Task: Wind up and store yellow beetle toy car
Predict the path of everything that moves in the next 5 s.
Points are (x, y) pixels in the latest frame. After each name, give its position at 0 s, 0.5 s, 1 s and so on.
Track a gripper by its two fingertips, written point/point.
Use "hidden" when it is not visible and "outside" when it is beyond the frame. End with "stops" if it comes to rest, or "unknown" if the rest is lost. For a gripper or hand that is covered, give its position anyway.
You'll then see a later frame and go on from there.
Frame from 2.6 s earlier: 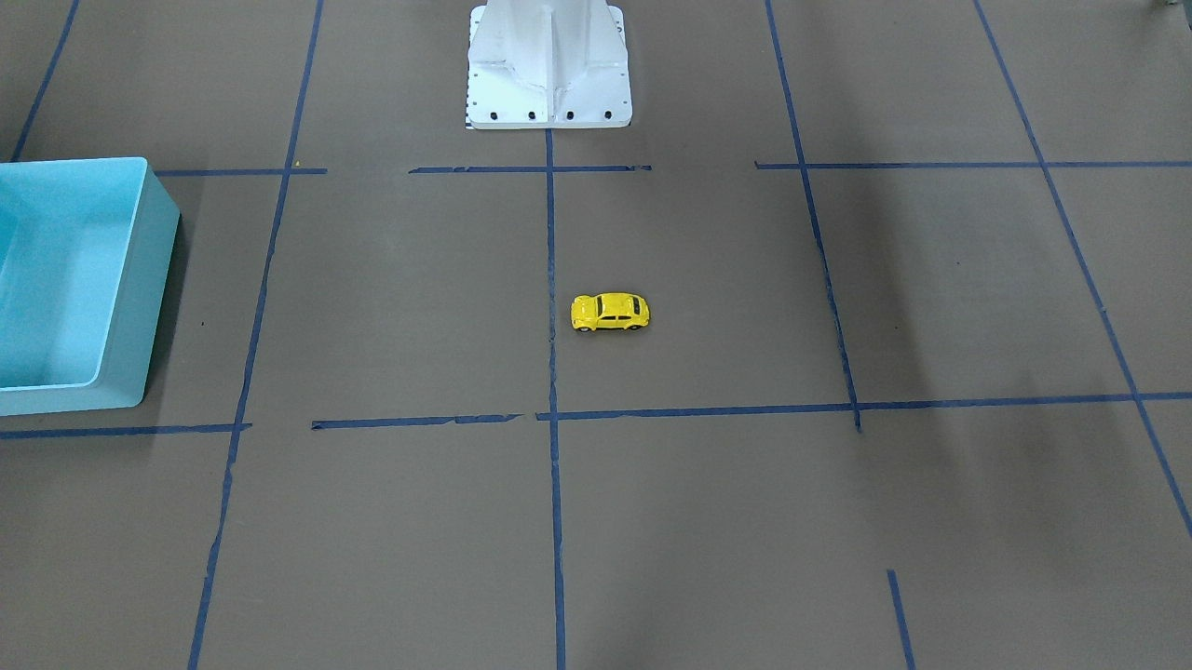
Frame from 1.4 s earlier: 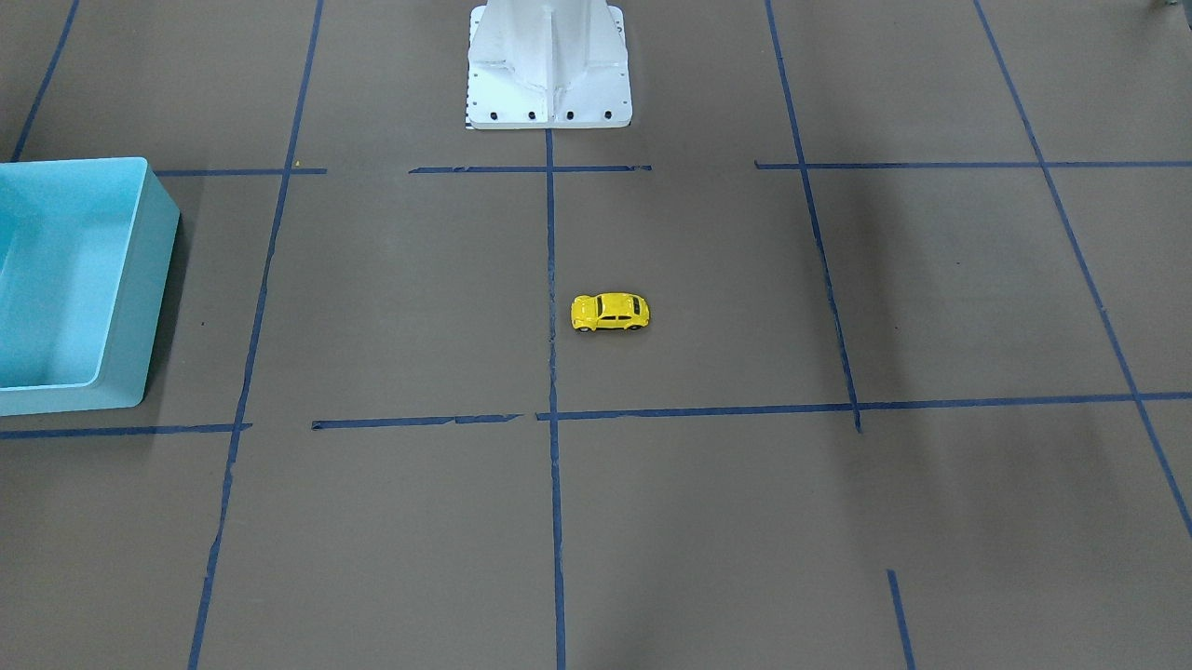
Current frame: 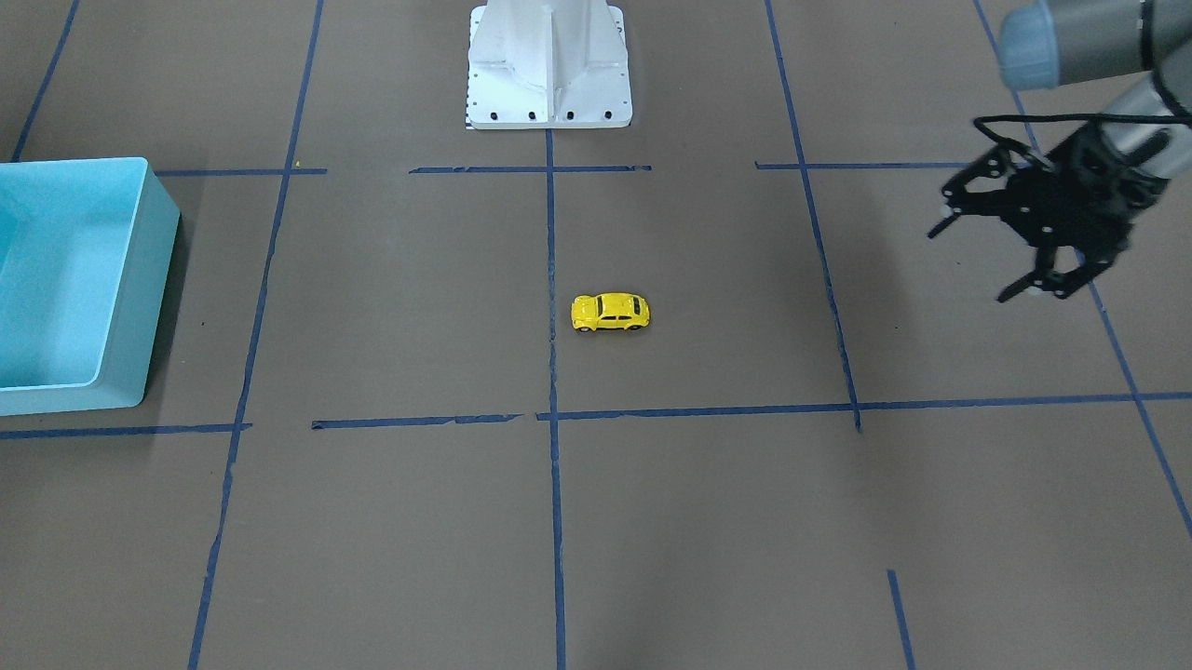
yellow beetle toy car: (609, 311) (609, 311) (609, 311) (609, 311) (609, 311) (609, 311) (609, 312) (608, 311) (588, 308) (574, 306) (575, 307)
robot's left gripper: (1004, 292)/(938, 234) (743, 270)/(707, 202) (598, 284)/(580, 219) (624, 314)/(615, 253) (642, 328)/(632, 270) (638, 334)/(628, 279) (623, 334)/(614, 284) (611, 324)/(607, 298) (592, 320)/(588, 295) (574, 317)/(571, 292) (577, 320)/(575, 295)

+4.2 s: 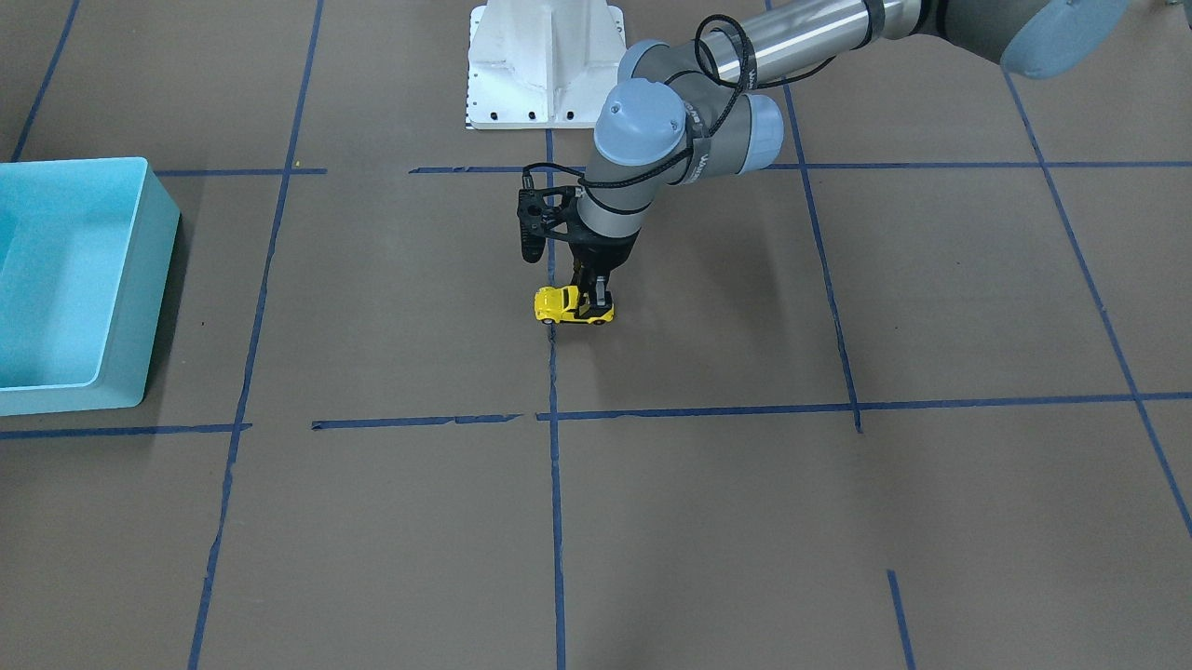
yellow beetle toy car: (574, 305) (575, 306) (576, 307) (583, 307) (585, 307) (586, 307) (587, 307) (593, 307) (598, 307) (607, 306) (617, 304)
robot's left gripper: (577, 317)/(574, 292) (576, 318)/(574, 294) (578, 320)/(576, 295) (584, 319)/(581, 294) (585, 318)/(582, 293) (586, 317)/(583, 293) (588, 318)/(585, 293) (592, 319)/(589, 294) (600, 318)/(596, 293) (613, 316)/(609, 291) (620, 314)/(617, 290)

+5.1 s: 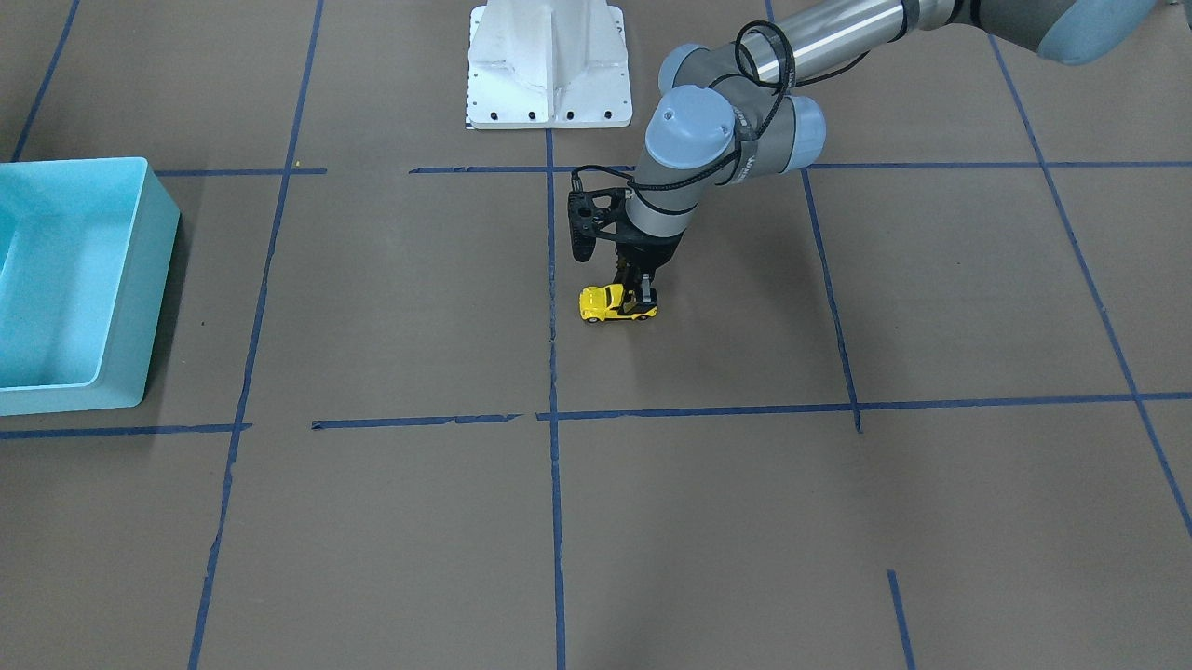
yellow beetle toy car: (618, 303) (621, 303) (624, 303) (629, 303) (632, 303) (635, 302) (637, 302) (641, 300) (644, 298) stops
robot's left gripper: (620, 314)/(617, 290) (621, 314)/(617, 289) (625, 315)/(621, 290) (630, 316)/(625, 291) (639, 313)/(634, 289) (640, 312)/(636, 288) (640, 312)/(635, 287) (644, 311)/(640, 286) stops

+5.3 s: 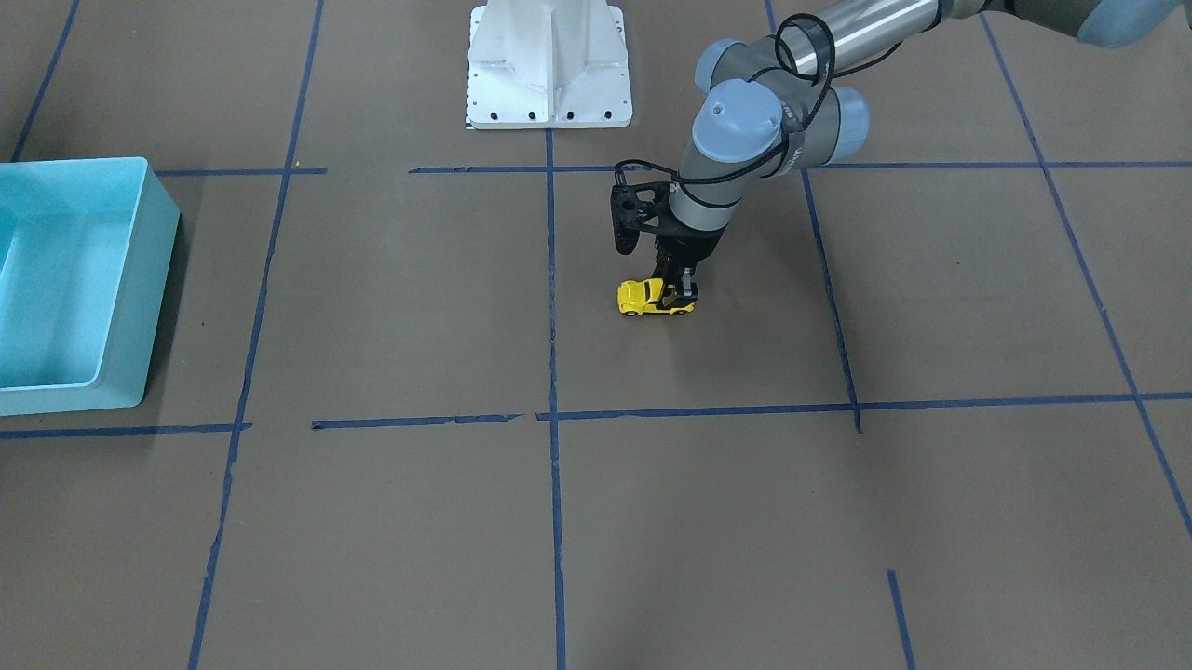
yellow beetle toy car: (656, 298) (661, 296) (584, 298) (498, 301) (411, 306) (324, 310) (283, 313) stops
robot's left gripper: (659, 309)/(655, 285) (663, 308)/(659, 283) (664, 312)/(657, 266) (665, 313)/(657, 262) (663, 312)/(656, 261) (665, 313)/(658, 261) (698, 314)/(685, 261) (775, 332)/(748, 277) (955, 370)/(898, 312) (1142, 373)/(1061, 325) outside
robot's right gripper: outside outside outside outside outside outside outside (48, 278)/outside (154, 237)/(95, 304) (253, 244)/(229, 305) (259, 267)/(243, 325)

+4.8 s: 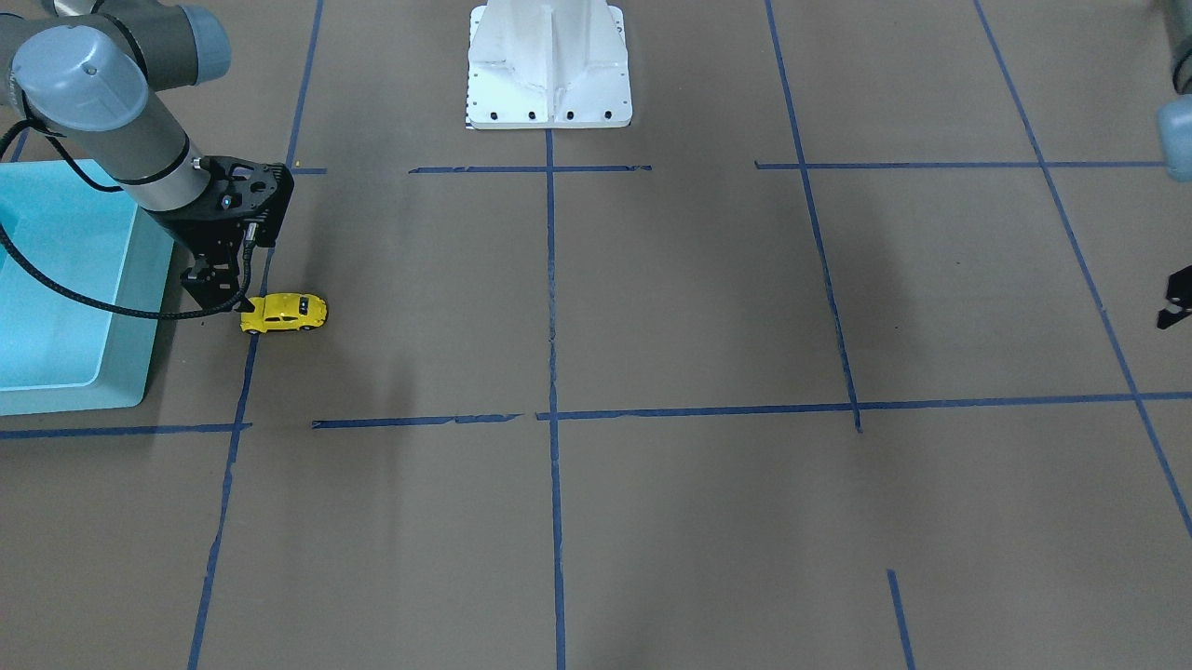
yellow beetle toy car: (283, 313) (283, 313) (283, 313) (280, 312) (268, 308) (257, 303) (162, 273) (62, 255) (51, 284) (39, 314) (46, 315)
robot's left gripper: outside/(1175, 320) outside outside outside outside outside outside outside outside stops
robot's right gripper: (259, 252)/(240, 311) (262, 278)/(248, 335) (264, 286)/(251, 343) (270, 285)/(258, 342) (277, 293)/(267, 343) (276, 303)/(270, 331) (166, 251)/(155, 281) outside outside (23, 306)/(15, 336) (24, 298)/(13, 339)

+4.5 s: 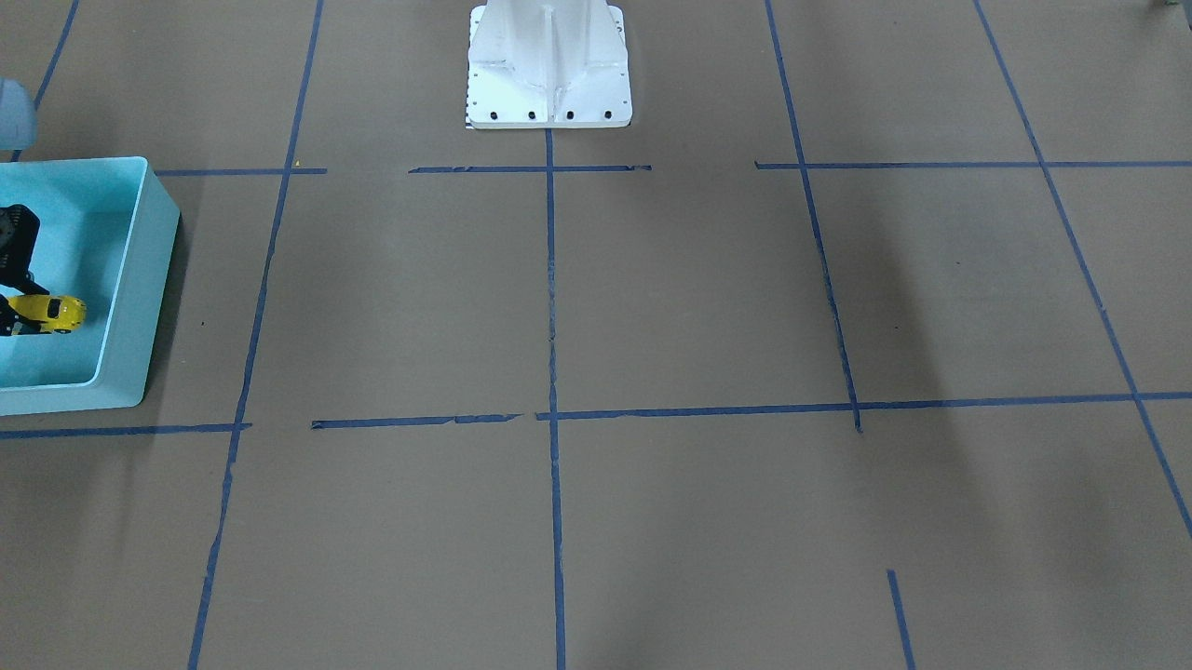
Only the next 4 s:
robot's right gripper: (23, 306)/(15, 336) (24, 297)/(13, 340) (16, 272)/outside outside outside outside outside outside outside

